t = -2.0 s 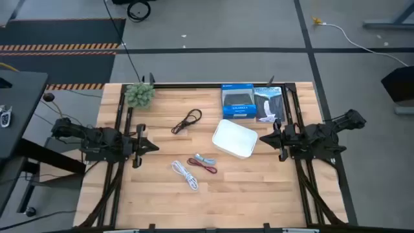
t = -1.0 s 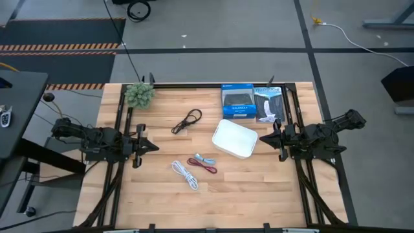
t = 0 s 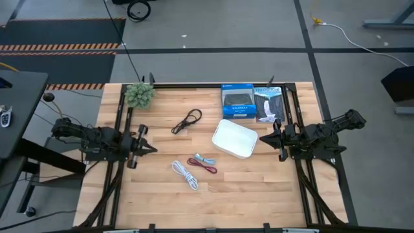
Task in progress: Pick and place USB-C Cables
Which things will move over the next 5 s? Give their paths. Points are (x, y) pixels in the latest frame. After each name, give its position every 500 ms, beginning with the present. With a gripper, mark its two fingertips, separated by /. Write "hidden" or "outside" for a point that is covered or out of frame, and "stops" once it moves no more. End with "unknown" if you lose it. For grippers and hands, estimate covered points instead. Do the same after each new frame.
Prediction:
robot's left gripper: (158, 150)/(157, 151) (158, 145)/(158, 146) (158, 143)/(157, 143) (158, 127)/(157, 127) (155, 119)/(155, 119) (157, 122)/(157, 122) (174, 144)/(174, 144) (187, 168)/(187, 169) (196, 166)/(196, 172) (206, 155)/(206, 162) (205, 156)/(204, 163)

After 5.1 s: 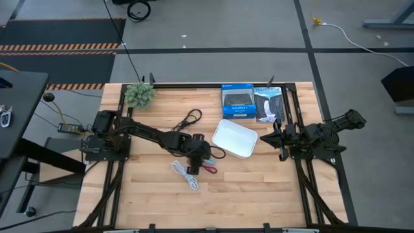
light blue coiled cable: (205, 159) (205, 159) (205, 159) (205, 159) (205, 159) (205, 159) hidden (245, 128) (250, 113) (248, 117) (243, 123)
robot's left gripper: (205, 155)/(204, 162) (206, 153)/(204, 160) (205, 155)/(204, 162) (205, 156)/(203, 163) (204, 159)/(203, 161) (209, 159)/(209, 161) (229, 153)/(229, 155) (247, 126)/(247, 128) (247, 112)/(247, 114) (244, 118)/(244, 120) (241, 124)/(241, 126)

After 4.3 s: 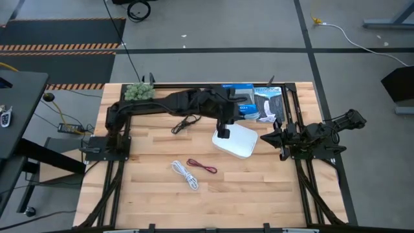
light blue coiled cable: (249, 115) (245, 121) (240, 127) (240, 129) (237, 135) stops
robot's left gripper: (245, 115)/(244, 117) (242, 124)/(242, 126) (239, 129)/(238, 131) (238, 131)/(238, 132) (237, 135)/(236, 137) (237, 132)/(235, 138) (238, 131)/(237, 137) (225, 146)/(224, 152) (209, 158)/(207, 166) (204, 161)/(202, 168) (202, 165)/(200, 170)

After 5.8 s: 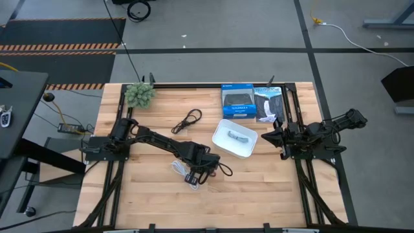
red coiled cable: (201, 168) (201, 168) (202, 168) (204, 170) (204, 170) (205, 170) (205, 170) (206, 169) (211, 168) (219, 165) (226, 153)
robot's left gripper: (202, 169)/(202, 169) (202, 169)/(202, 169) (204, 168)/(204, 168) (207, 164)/(205, 171) (208, 167)/(206, 172) (209, 169)/(208, 173) (209, 170)/(208, 171) (209, 170)/(209, 170) (214, 168)/(214, 168) (223, 165)/(223, 165) (227, 152)/(227, 152)

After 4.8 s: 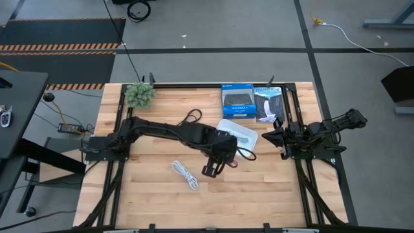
red coiled cable: (223, 160) (231, 142) (239, 133) (244, 132) (242, 136) (237, 139) (232, 142) stops
robot's left gripper: (224, 159)/(224, 159) (231, 143)/(231, 143) (240, 135)/(240, 135) (247, 129)/(247, 129) (244, 136)/(244, 136) (239, 140)/(239, 140) (234, 143)/(234, 143) (232, 143)/(232, 143) (230, 141)/(229, 146) (222, 134)/(222, 137) (218, 134)/(217, 137)

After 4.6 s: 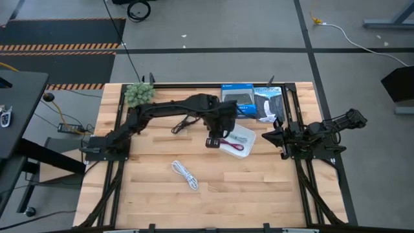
robot's left gripper: (222, 135)/(221, 138) (216, 130)/(216, 133) (211, 133)/(210, 137) (208, 151)/(206, 154) (207, 163)/(205, 166) (203, 171)/(200, 173) (201, 170)/(199, 172) (199, 165)/(197, 168) (195, 159)/(194, 161) (173, 162)/(172, 164) (179, 166)/(176, 171)

